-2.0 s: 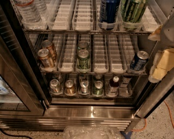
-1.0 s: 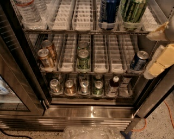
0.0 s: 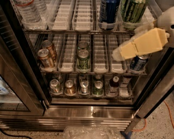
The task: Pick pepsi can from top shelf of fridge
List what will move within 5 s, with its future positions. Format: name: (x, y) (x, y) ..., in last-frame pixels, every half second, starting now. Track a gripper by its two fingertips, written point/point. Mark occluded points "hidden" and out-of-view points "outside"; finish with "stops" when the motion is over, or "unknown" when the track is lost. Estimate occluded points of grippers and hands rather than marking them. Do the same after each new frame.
robot gripper: (114, 56)/(135, 31) (102, 49)/(124, 29) (99, 51)/(124, 29) (96, 70)/(131, 36) (94, 83)/(128, 49) (100, 64)/(136, 37) (106, 45)/(145, 25) (108, 49)/(147, 27) (112, 60)/(153, 32) (111, 58)/(151, 31) (109, 55)/(150, 29)

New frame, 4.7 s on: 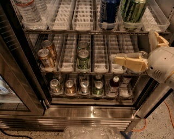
robot gripper: (110, 58)/(151, 31) (109, 53)/(150, 28) (104, 48)/(145, 26) (98, 41)/(142, 21) (100, 35)/(135, 20) (106, 29)/(127, 20) (107, 28)/(126, 20) (105, 29)/(127, 20) (104, 27)/(126, 19) (102, 24)/(124, 16) (100, 22)/(122, 14)

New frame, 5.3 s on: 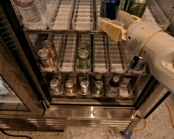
robot gripper: (99, 20)/(120, 12) (96, 20)/(119, 10) (94, 19)/(119, 8) (92, 19)/(118, 9) (94, 19)/(117, 10) (95, 18)/(117, 11) (93, 19)/(117, 10) (94, 19)/(117, 10) (93, 19)/(117, 10) stops

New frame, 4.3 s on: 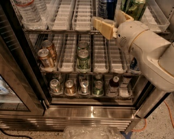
robot gripper: (92, 19)/(117, 10) (93, 19)/(118, 9) (93, 18)/(118, 9) (93, 18)/(118, 9) (93, 18)/(118, 8) (93, 17)/(118, 8) (91, 18)/(119, 7) (85, 19)/(120, 5) (87, 17)/(120, 5) (91, 14)/(119, 6) (96, 12)/(119, 6)

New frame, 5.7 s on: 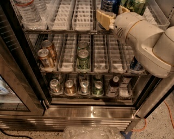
blue Pepsi can: (109, 12) (109, 11) (110, 8) (111, 7) (113, 6) (114, 7) (113, 13) (112, 21) (111, 33) (113, 42) (115, 48)
robot gripper: (97, 11)/(119, 6) (97, 11)/(119, 5) (97, 10)/(120, 3) (99, 9)/(123, 2) (100, 7)/(126, 1) (100, 8)/(127, 2) (98, 15)/(127, 6) (97, 27)/(125, 16) (97, 39)/(123, 27) (100, 50)/(123, 35) (102, 57)/(124, 39)

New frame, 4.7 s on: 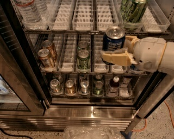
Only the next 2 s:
blue Pepsi can: (114, 45) (116, 50) (113, 52) (102, 56) (77, 68)
robot gripper: (101, 54)/(123, 37) (103, 59)/(125, 40) (101, 62)/(121, 42) (91, 68)/(109, 45) (70, 84)/(85, 55)

